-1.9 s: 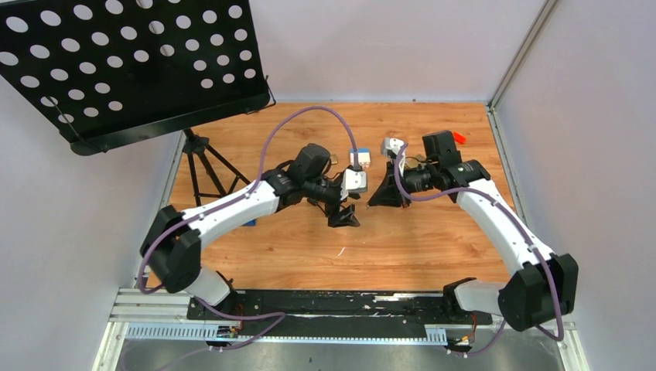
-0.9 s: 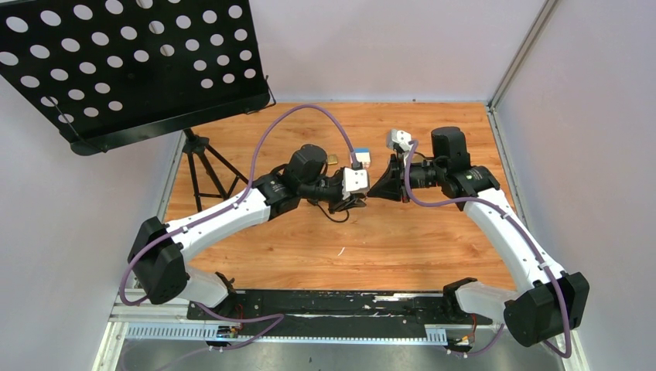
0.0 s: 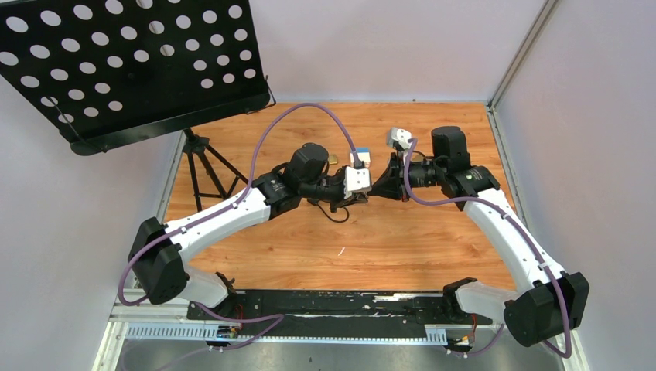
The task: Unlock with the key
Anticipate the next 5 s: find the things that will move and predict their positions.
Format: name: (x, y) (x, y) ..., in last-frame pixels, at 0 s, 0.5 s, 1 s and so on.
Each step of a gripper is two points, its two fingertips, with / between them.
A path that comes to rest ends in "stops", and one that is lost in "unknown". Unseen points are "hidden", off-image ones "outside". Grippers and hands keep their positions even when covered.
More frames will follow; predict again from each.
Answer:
small silver keys on ring: (368, 199) (368, 201) (365, 207) (361, 213) (361, 215) (363, 214) (363, 214) (353, 225) (334, 245) stops
robot's left gripper: (368, 201)/(368, 201) (364, 205)/(364, 205) (361, 213)/(361, 213) (363, 217)/(363, 217) (361, 216)/(361, 216) (361, 216)/(361, 216) (360, 215)/(360, 215) (359, 213)/(359, 213) (348, 215)/(348, 225) (336, 238)/(335, 250) (336, 240)/(336, 247)
robot's right gripper: (368, 191)/(368, 191) (370, 194)/(371, 192) (369, 206)/(371, 190) (360, 215)/(360, 207) (362, 210)/(362, 207) (364, 212)/(365, 208) (367, 213)/(367, 209) (369, 221)/(369, 211) (372, 221)/(373, 210) (381, 219)/(383, 208) (381, 220)/(384, 209)

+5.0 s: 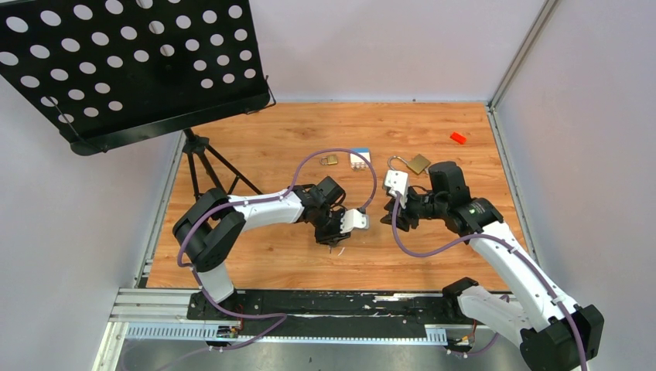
small silver keys on ring: (334, 245) (334, 245) (338, 239) (348, 222) (353, 216) (356, 214) (356, 214) (357, 213) (362, 213) stops
robot's left gripper: (336, 240)/(336, 247) (332, 243)/(332, 247) (333, 243)/(333, 243) (344, 220)/(344, 220) (355, 212)/(355, 212) (356, 211)/(356, 211) (355, 210)/(355, 210) (352, 212)/(352, 212) (356, 203)/(356, 214) (366, 202)/(366, 211) (368, 209)/(368, 210)
robot's right gripper: (381, 220)/(384, 209) (381, 220)/(384, 210) (380, 219)/(383, 209) (370, 216)/(372, 203) (358, 221)/(357, 206) (355, 216)/(354, 211) (358, 215)/(358, 214) (363, 212)/(363, 212) stops

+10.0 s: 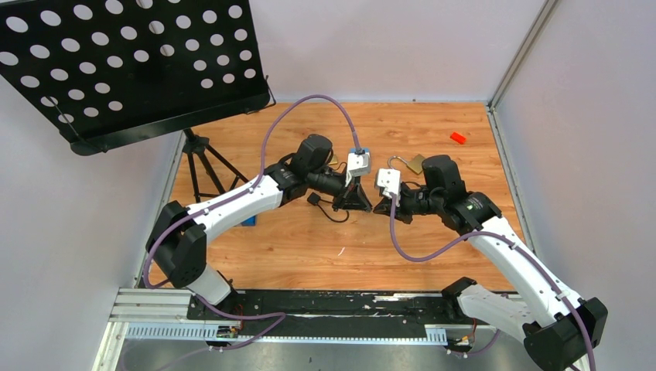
small silver keys on ring: (372, 212) (370, 211) (341, 199) (295, 218) (283, 233) (282, 235) (284, 233) (292, 226) (306, 222) (336, 226) (359, 213)
black padlock with cable loop: (328, 207) (328, 207) (328, 207) (328, 207) (328, 207) (328, 207) (331, 207) (354, 203) (373, 201) (385, 203) (398, 200)
robot's left gripper: (371, 209)/(371, 209) (371, 208)/(371, 208) (342, 195)/(342, 195) (293, 216)/(293, 216) (281, 233)/(281, 233) (282, 233)/(282, 233) (283, 232)/(283, 232) (286, 229)/(286, 229) (305, 215)/(305, 215) (338, 223)/(338, 223) (359, 212)/(359, 212)
robot's right gripper: (373, 211)/(374, 210) (374, 213)/(375, 207) (371, 215)/(375, 195) (341, 207)/(347, 187) (310, 202)/(318, 181) (312, 202)/(321, 184) (313, 199)/(320, 189) (321, 202)/(325, 194) (352, 200)/(353, 189) (369, 212)/(369, 199) (385, 201)/(387, 188)

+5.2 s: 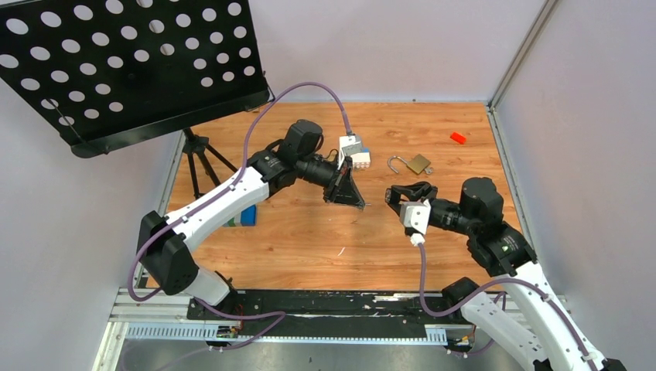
small silver keys on ring: (365, 206) (362, 212) (361, 218) (360, 218) (354, 218) (356, 222) (359, 223) hidden hidden (355, 226) (354, 226)
black padlock with cable loop: (403, 199) (403, 208) (401, 214) (395, 215) (383, 218) (377, 223) (376, 224) (376, 225) (376, 226) (375, 230) (374, 232)
robot's left gripper: (364, 205)/(364, 205) (364, 211)/(364, 211) (363, 216)/(363, 216) (366, 213)/(366, 213) (351, 214)/(351, 214) (352, 220)/(352, 220) (355, 219)/(355, 219) (357, 219)/(357, 219) (357, 220)/(357, 220) (355, 222)/(355, 222) (354, 226)/(354, 226)
robot's right gripper: (388, 201)/(390, 189) (387, 214)/(387, 201) (385, 220)/(384, 206) (384, 219)/(383, 206) (371, 226)/(368, 213) (365, 231)/(361, 219) (363, 232)/(359, 221) stops

